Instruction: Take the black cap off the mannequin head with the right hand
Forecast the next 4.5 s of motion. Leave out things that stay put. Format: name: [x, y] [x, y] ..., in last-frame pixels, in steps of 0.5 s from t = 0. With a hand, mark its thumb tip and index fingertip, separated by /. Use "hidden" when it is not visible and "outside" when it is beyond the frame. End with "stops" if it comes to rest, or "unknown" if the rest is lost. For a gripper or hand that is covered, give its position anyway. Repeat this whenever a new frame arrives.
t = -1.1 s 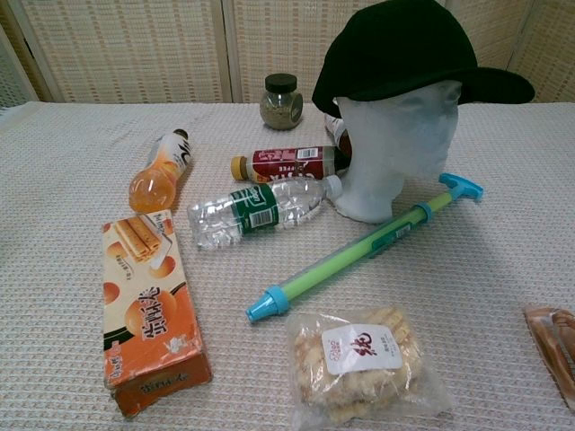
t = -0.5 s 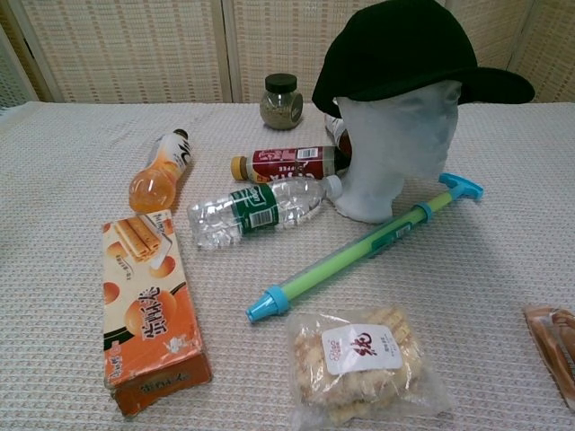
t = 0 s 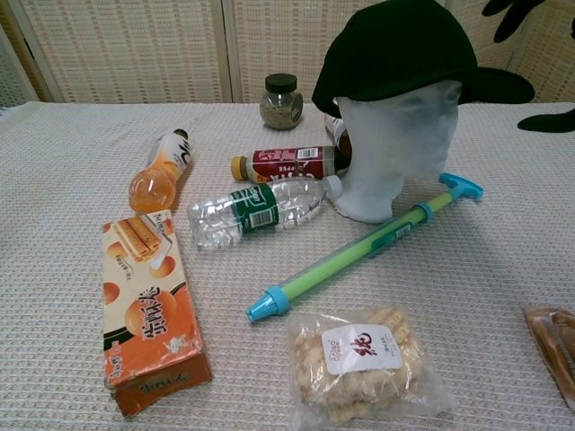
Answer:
black baseball cap: [410, 57] [416, 59] [420, 47] [427, 25] [440, 24] [495, 55] [538, 115] [538, 157] [531, 174] [530, 185]
black five-fingered robot hand: [519, 125]/[496, 40] [477, 114]/[444, 31] [467, 77]/[438, 18] outside outside outside outside outside [565, 101]/[531, 87] outside

